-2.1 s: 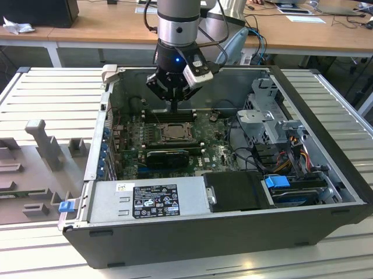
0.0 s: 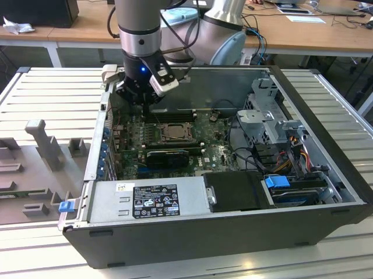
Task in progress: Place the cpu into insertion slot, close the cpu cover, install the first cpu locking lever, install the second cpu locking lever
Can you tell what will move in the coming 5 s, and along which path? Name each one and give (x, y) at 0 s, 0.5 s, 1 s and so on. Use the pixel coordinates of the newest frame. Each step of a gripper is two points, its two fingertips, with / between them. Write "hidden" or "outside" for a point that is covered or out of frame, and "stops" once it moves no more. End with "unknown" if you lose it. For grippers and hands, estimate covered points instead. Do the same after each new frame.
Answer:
first metal cpu locking lever: (157, 117) (157, 117) (157, 117) (157, 117) (158, 117) (158, 117) (158, 116) (159, 116) (159, 116) (162, 116) (169, 117)
gripper: (147, 116)/(146, 116) (146, 112)/(146, 112) (148, 112)/(147, 112) (149, 112)/(149, 112) (150, 112)/(150, 112) (151, 112)/(151, 112) (152, 112)/(152, 112) (152, 112)/(152, 112) (153, 112)/(153, 112) (156, 113)/(156, 113) (162, 113)/(162, 113)

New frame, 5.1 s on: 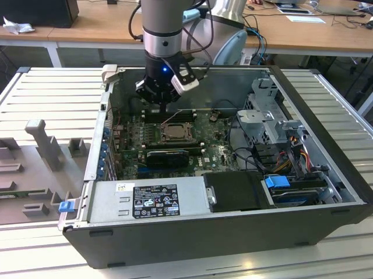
gripper: (163, 113)/(162, 114) (163, 114)/(163, 114) (166, 116)/(165, 116) (168, 115)/(168, 115) (171, 114)/(170, 114) (177, 115)/(176, 115) (179, 116)/(179, 116) (179, 119)/(179, 119) (180, 120)/(180, 120) stops

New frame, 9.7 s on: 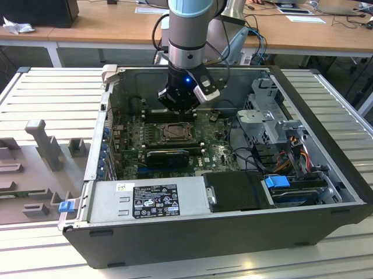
gripper: (181, 120)/(181, 120) (181, 120)/(181, 120) (181, 118)/(181, 118) (181, 119)/(181, 119) (182, 117)/(181, 117) (182, 119)/(182, 119) (184, 129)/(183, 129) (182, 130)/(182, 130) (182, 134)/(182, 134) (176, 136)/(176, 136) (171, 138)/(171, 138)

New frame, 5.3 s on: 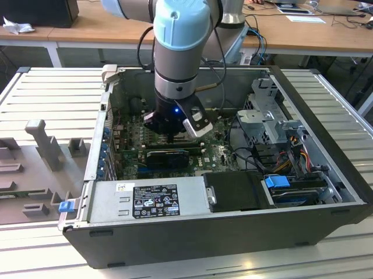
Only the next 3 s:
gripper: (170, 141)/(170, 141) (165, 142)/(165, 142) (161, 142)/(160, 142) (160, 142)/(160, 142) (160, 143)/(159, 143) (159, 139)/(159, 139) (159, 136)/(159, 136)

